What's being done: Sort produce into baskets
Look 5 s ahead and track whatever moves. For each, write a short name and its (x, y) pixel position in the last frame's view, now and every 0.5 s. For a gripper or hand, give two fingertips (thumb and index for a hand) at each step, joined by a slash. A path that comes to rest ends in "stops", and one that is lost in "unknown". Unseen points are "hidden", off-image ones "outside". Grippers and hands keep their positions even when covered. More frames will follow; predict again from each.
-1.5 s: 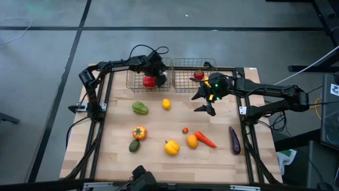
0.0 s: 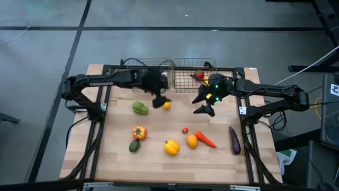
orange mango: (192, 141) (192, 141) (192, 141) (192, 141) (192, 141) (191, 139) (188, 130) (186, 121) (184, 109) (188, 89) (192, 68)
robot's left gripper: (169, 89)/(171, 101) (172, 115)/(171, 128) (171, 123)/(170, 137) (171, 123)/(170, 137) (171, 123)/(169, 137) (171, 123)/(169, 137) (171, 123)/(169, 137) (171, 120)/(169, 134) (165, 106)/(165, 119) (165, 103)/(166, 116) (165, 103)/(166, 116)
robot's right gripper: (193, 114)/(192, 104) (193, 129)/(195, 120) (193, 145)/(197, 136) (190, 145)/(198, 138) (189, 146)/(197, 140) (189, 147)/(196, 141) (188, 147)/(194, 142) (183, 143)/(188, 137) (184, 111)/(189, 103) (192, 81)/(197, 74) (192, 70)/(197, 64)

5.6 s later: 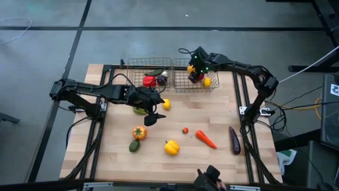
orange mango: (191, 70) (192, 72) (191, 81) stops
robot's left gripper: (165, 103)/(166, 116) (165, 103)/(166, 116) (165, 103)/(166, 116) (160, 105)/(160, 118) (154, 111)/(154, 124) (155, 120)/(155, 133) (150, 122)/(150, 135) (139, 122)/(143, 134) (138, 125)/(141, 137) stops
robot's right gripper: (192, 75)/(196, 70) (192, 77)/(197, 72) (192, 78)/(198, 71) (192, 78)/(198, 71) (192, 78)/(198, 71) (192, 78)/(198, 71) (188, 81)/(193, 73) (182, 99)/(184, 89) (180, 113)/(181, 101) (179, 121)/(178, 109) (178, 121)/(178, 109)

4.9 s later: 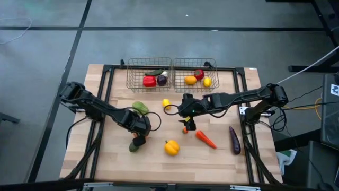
orange-red pomegranate: (141, 133) (141, 133) (142, 134) (147, 134) (154, 132) (166, 119) (175, 103) (182, 85) (189, 68) (189, 77) (187, 79)
robot's left gripper: (140, 126)/(143, 138) (141, 126)/(143, 138) (143, 127)/(146, 138) (145, 128)/(149, 138) (154, 127)/(159, 136) (164, 117)/(170, 125) (172, 99)/(177, 105) (177, 77)/(183, 84) (184, 64)/(191, 72) (185, 73)/(192, 80) (182, 77)/(189, 84)
robot's right gripper: (178, 121)/(178, 109) (178, 121)/(178, 109) (188, 121)/(186, 108) (198, 108)/(199, 94) (201, 106)/(203, 92) (206, 103)/(208, 89) stops

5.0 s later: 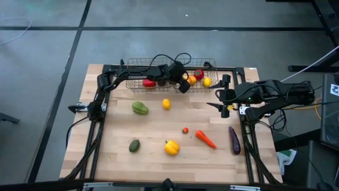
orange-red pomegranate: (187, 79) (188, 77) (188, 74) (190, 72) (189, 78) (188, 82) (188, 82) (188, 82) (188, 83) (188, 84) (189, 87)
red tomato: (199, 75) (198, 75) (198, 75) (198, 75) (200, 74) (204, 81) stops
yellow lemon: (207, 82) (207, 83) (207, 83) (207, 83) (208, 84) (209, 90) (209, 91) stops
hand on the left: outside outside outside (175, 190)/(169, 185) (175, 190)/(169, 187) (175, 190)/(170, 185) (175, 190)/(169, 184) (174, 190)/(168, 183) (174, 190)/(169, 182) (175, 190)/(170, 182) (180, 190)/(176, 187)
robot's left gripper: (182, 77)/(189, 84) (183, 77)/(190, 84) (186, 71)/(193, 78) (188, 67)/(194, 75) (187, 76)/(193, 84) (188, 77)/(193, 85) (188, 76)/(193, 85) (188, 76)/(193, 85) (188, 77)/(193, 85) (188, 77)/(194, 86) (195, 75)/(199, 86)

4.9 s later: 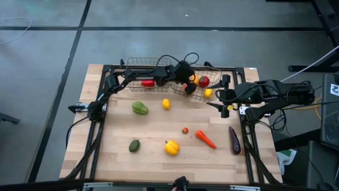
orange carrot: (205, 140) (205, 140) (205, 140) (205, 140) (205, 140) (205, 140) (205, 138) (203, 131) (201, 125) (187, 103) (165, 75)
robot's left gripper: (193, 75)/(198, 85) (195, 82)/(197, 94) (188, 108)/(187, 121) (196, 118)/(193, 132) (207, 123)/(203, 137) (203, 130)/(199, 142) (202, 132)/(199, 140) (202, 133)/(200, 139) (200, 123)/(198, 130) (184, 99)/(184, 106) (154, 68)/(156, 75)
robot's right gripper: (207, 103)/(208, 88) (207, 103)/(207, 89) (207, 104)/(207, 90) (207, 104)/(207, 90) (206, 104)/(207, 89) (206, 104)/(207, 89) (207, 104)/(208, 90) (213, 108)/(214, 95) (217, 108)/(221, 96) (220, 109)/(223, 98) (219, 108)/(223, 98)

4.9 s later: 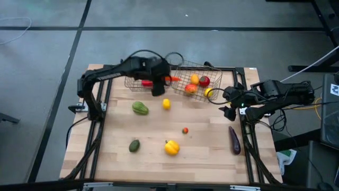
orange carrot: (168, 79) (153, 66) (147, 68) (144, 72) (144, 72) (144, 71) (145, 71) (146, 73) stops
hand on the left: outside outside outside (112, 189)/(105, 185) (112, 189)/(106, 185) (113, 189)/(106, 184) (113, 189)/(107, 182) (115, 187)/(109, 180) (117, 187)/(110, 178) stops
robot's left gripper: (160, 74)/(162, 81) (142, 64)/(145, 70) (135, 67)/(138, 72) (134, 70)/(137, 75) (134, 70)/(137, 75) (134, 69)/(138, 74) (135, 69)/(139, 74) (136, 71)/(139, 76) (136, 71)/(138, 76) (136, 71)/(138, 76) (138, 72)/(142, 79)

